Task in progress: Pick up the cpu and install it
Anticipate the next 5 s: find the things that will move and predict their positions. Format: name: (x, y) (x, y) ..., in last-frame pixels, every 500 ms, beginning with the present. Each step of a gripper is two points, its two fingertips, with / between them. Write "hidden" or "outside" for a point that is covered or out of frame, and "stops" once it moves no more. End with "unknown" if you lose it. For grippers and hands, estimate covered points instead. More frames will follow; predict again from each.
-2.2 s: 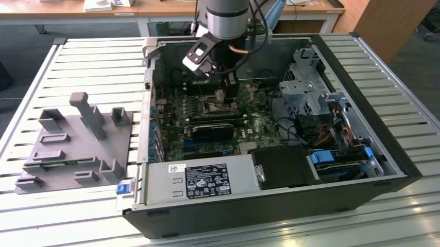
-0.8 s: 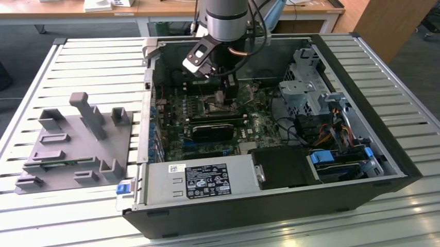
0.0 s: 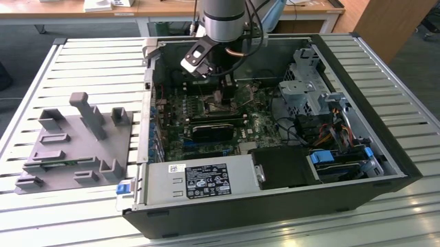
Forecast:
square silver CPU: (224, 95) (223, 96) (222, 97) (221, 98) (221, 98) (220, 99) stops

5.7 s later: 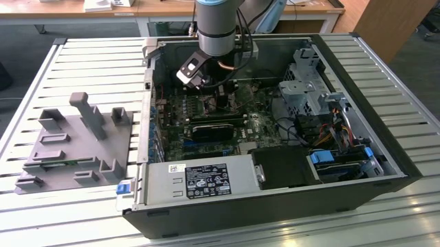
gripper: (220, 115)/(218, 104) (220, 116)/(218, 104) (220, 116)/(218, 104) (220, 116)/(218, 103) (220, 117)/(217, 103) (220, 115)/(218, 102) (220, 113)/(218, 102) (220, 110)/(218, 104) (219, 106)/(219, 106) stops

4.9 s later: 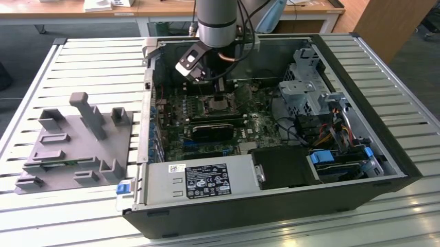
gripper: (219, 105)/(219, 105) (219, 104)/(219, 104) (219, 103)/(219, 103) (219, 102)/(219, 102) (219, 100)/(219, 100) (220, 95)/(220, 95) (220, 93)/(220, 92) (221, 95)/(221, 95) (225, 96)/(224, 96) (230, 94)/(230, 94) (230, 92)/(230, 92)

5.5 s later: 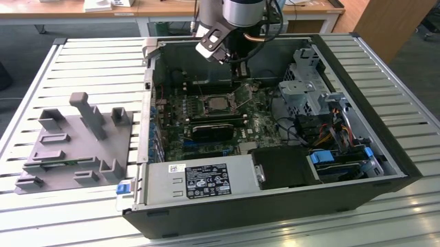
gripper: (236, 92)/(236, 91) (240, 92)/(240, 92) (244, 92)/(244, 92) (247, 92)/(246, 92) (248, 92)/(248, 92) (250, 92)/(250, 92) (252, 92)/(252, 92) (253, 92)/(253, 92) (254, 92)/(254, 92) stops

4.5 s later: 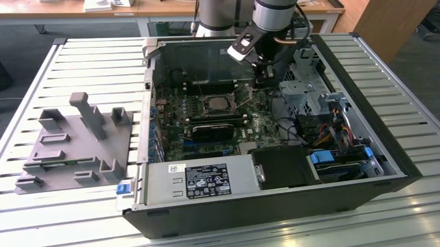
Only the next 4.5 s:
metal CPU socket load plate: (243, 95) (243, 95) (243, 95) (243, 95) (242, 95) (240, 94) (238, 92) (236, 91) (233, 91) (232, 91)
gripper: (256, 92)/(256, 92) (257, 93)/(257, 93) (256, 95)/(256, 95) (255, 95)/(255, 95) (252, 95)/(252, 95) (250, 96)/(250, 96) (247, 96)/(247, 96) (244, 96)/(244, 96) (241, 97)/(241, 96) (239, 97)/(239, 97)

